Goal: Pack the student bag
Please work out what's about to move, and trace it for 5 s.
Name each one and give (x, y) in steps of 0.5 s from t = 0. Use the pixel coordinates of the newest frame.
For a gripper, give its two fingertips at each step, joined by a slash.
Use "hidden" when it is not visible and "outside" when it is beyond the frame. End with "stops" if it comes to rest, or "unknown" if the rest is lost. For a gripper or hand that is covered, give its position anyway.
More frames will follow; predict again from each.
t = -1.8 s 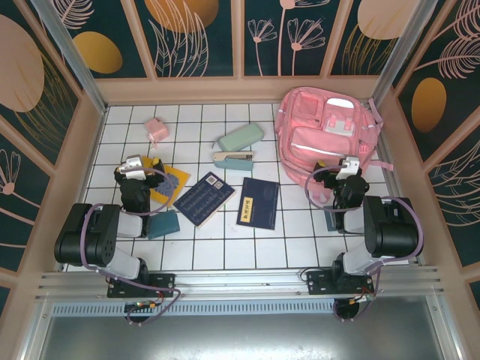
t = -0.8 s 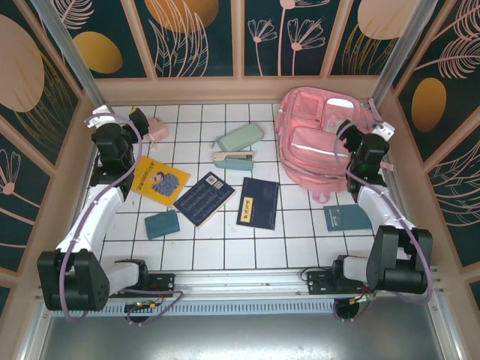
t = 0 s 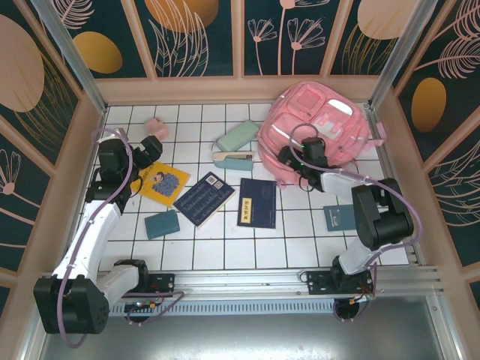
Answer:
pink backpack: (313, 133) (298, 132) (288, 131) (284, 130) (281, 129) (278, 129) (275, 128) (271, 125) stops
navy book with QR code: (204, 199) (199, 203) stops
mint green pencil case: (238, 137) (225, 127) (216, 121) (215, 120) (214, 120) (212, 119) (209, 117) (207, 116) stops
blue and beige stapler: (233, 160) (221, 157) (211, 155) (207, 156) (202, 157) (201, 155) stops
small teal wallet: (162, 224) (157, 228) stops
robot's left gripper: (133, 156)/(154, 141) (165, 163)/(183, 151) (215, 163)/(232, 156) (239, 158)/(252, 153) (231, 146)/(232, 146) (221, 142)/(228, 140) (247, 164)/(256, 164) (249, 159)/(256, 158) (245, 157)/(251, 157) (255, 162)/(262, 162) (267, 166)/(273, 166)
robot's right gripper: (284, 154)/(304, 165) (239, 149)/(260, 157) (279, 150)/(301, 156) (311, 167)/(326, 173) (308, 172)/(322, 178) (299, 165)/(311, 173) (296, 163)/(300, 167) (291, 153)/(291, 153) (289, 158)/(289, 158) stops

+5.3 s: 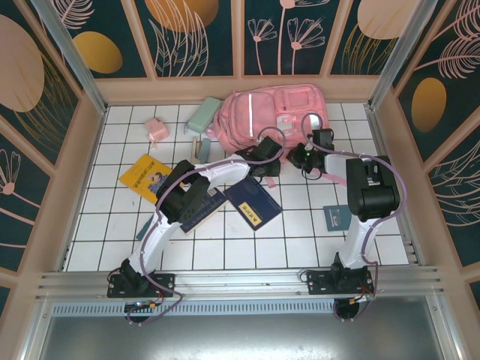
pink backpack: (270, 123) (270, 123) (270, 123) (270, 123) (270, 124) (269, 124) (269, 124) (276, 129) (286, 133) (288, 136) (290, 135)
blue and beige stapler: (201, 152) (201, 152) (201, 152) (201, 152) (201, 152) (201, 152) (201, 152) (200, 157) (198, 162) stops
robot's left gripper: (268, 167)/(275, 168) (267, 168)/(274, 168) (272, 166)/(278, 166) (275, 167)/(281, 166) (274, 166)/(277, 165) (272, 167)/(272, 167) (258, 167)/(259, 167) (229, 164)/(230, 164) (262, 173)/(262, 174) (272, 178)/(272, 178) (268, 182)/(269, 182)
robot's right gripper: (288, 157)/(288, 157) (288, 157)/(288, 157) (288, 157)/(288, 157) (288, 157)/(288, 157) (288, 157)/(288, 157) (288, 157)/(288, 157) (289, 159)/(290, 159) (302, 160)/(302, 160) (317, 141)/(325, 152) (288, 163)/(300, 175) (288, 173)/(288, 173)

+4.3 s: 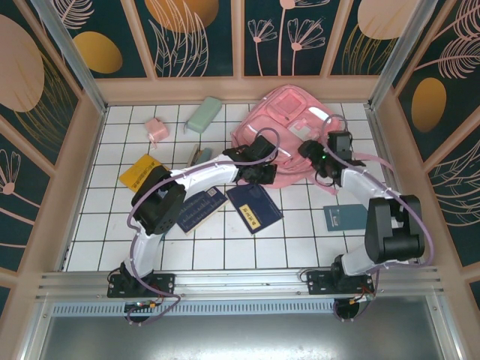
pink backpack: (288, 136) (289, 136) (293, 134) (293, 134) (289, 140) (282, 149) (282, 147) (281, 146) (280, 139) (281, 138) (284, 141)
robot's left gripper: (270, 177)/(270, 177) (271, 180)/(272, 180) (256, 175)/(257, 175) (245, 163)/(246, 163) (282, 186)/(282, 186) (298, 195)/(298, 196) (300, 195)/(300, 195) (297, 194)/(297, 194) (275, 181)/(275, 182) (285, 176)/(286, 176) (277, 186)/(278, 186)
robot's right gripper: (303, 149)/(315, 162) (284, 169)/(292, 180) (296, 170)/(297, 170) (310, 164)/(310, 164) (325, 151)/(328, 155) (335, 147)/(345, 160) (315, 184)/(322, 194) (320, 182)/(320, 182) (321, 171)/(322, 172) (326, 167)/(326, 167) (335, 168)/(335, 168)

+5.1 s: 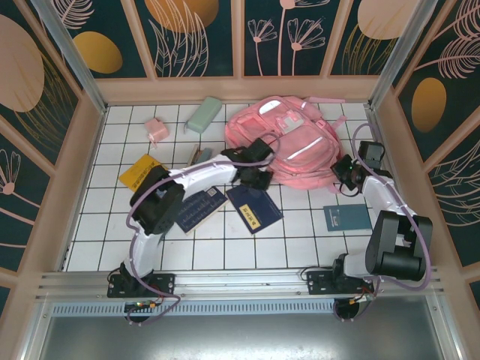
pink backpack: (284, 141) (283, 142) (284, 142) (286, 142) (287, 137) (285, 135) (284, 135) (284, 134) (299, 137) (299, 140) (303, 136)
robot's left gripper: (264, 184)/(265, 184) (250, 170)/(250, 170) (256, 173)/(256, 173) (255, 174)/(256, 174) (254, 168)/(254, 168) (236, 142)/(236, 142) (223, 148)/(235, 148) (232, 142)/(243, 139) (243, 137)/(250, 134) (243, 130)/(253, 126) (205, 112)/(221, 107)
robot's right gripper: (336, 169)/(336, 169) (336, 165)/(340, 171) (306, 175)/(316, 187) (313, 180)/(313, 180) (315, 174)/(315, 174) (273, 174)/(273, 174) (277, 155)/(283, 158) (308, 158)/(312, 160) (275, 180)/(279, 181) (251, 168)/(256, 169) (252, 148)/(264, 152)

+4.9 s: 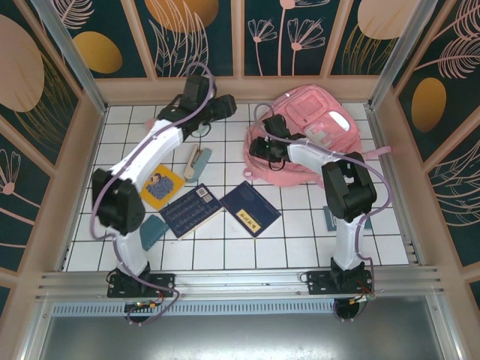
navy book with QR code: (191, 211) (191, 211) (191, 211) (191, 211) (198, 206) (206, 202) (213, 197) (212, 196) (210, 196) (209, 194) (208, 189)
robot's left gripper: (214, 109)/(230, 104) (184, 155)/(201, 150) (176, 185)/(194, 181) (157, 181)/(184, 175) (163, 180)/(189, 174) (177, 196)/(198, 190) (182, 199)/(200, 193) (183, 204)/(200, 197) (186, 202)/(201, 197) (195, 200)/(205, 195) (209, 199)/(215, 195)
robot's right gripper: (253, 151)/(263, 154) (245, 139)/(263, 143) (234, 178)/(247, 180) (210, 211)/(210, 211) (219, 194)/(220, 194) (225, 172)/(235, 174) (221, 195)/(231, 197) (224, 194)/(233, 196) stops

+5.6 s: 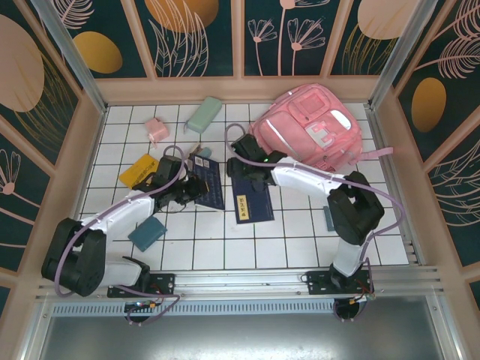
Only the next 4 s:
pink backpack: (306, 133) (306, 133) (305, 133) (299, 134) (276, 139) (278, 136) (278, 134) (275, 132) (273, 131)
navy book with QR code: (208, 182) (209, 174) (210, 166) (209, 163) (207, 159) (210, 150) (223, 140) (253, 138) hidden
navy notebook with yellow label: (253, 199) (253, 199) (253, 199) (250, 201) (239, 207) stops
robot's left gripper: (204, 190)/(206, 189) (206, 176)/(208, 175) (207, 175)/(208, 174) (206, 173)/(208, 173) (204, 169)/(206, 168) (208, 158)/(210, 156) (221, 147)/(222, 145) (255, 143)/(257, 142) (282, 135)/(284, 133)
robot's right gripper: (233, 168)/(249, 168) (266, 147)/(279, 143) (274, 153)/(286, 148) (274, 150)/(274, 150) (244, 143)/(244, 143) (258, 124)/(258, 124) (266, 115)/(266, 115) (273, 105)/(273, 105) (275, 102)/(275, 103)

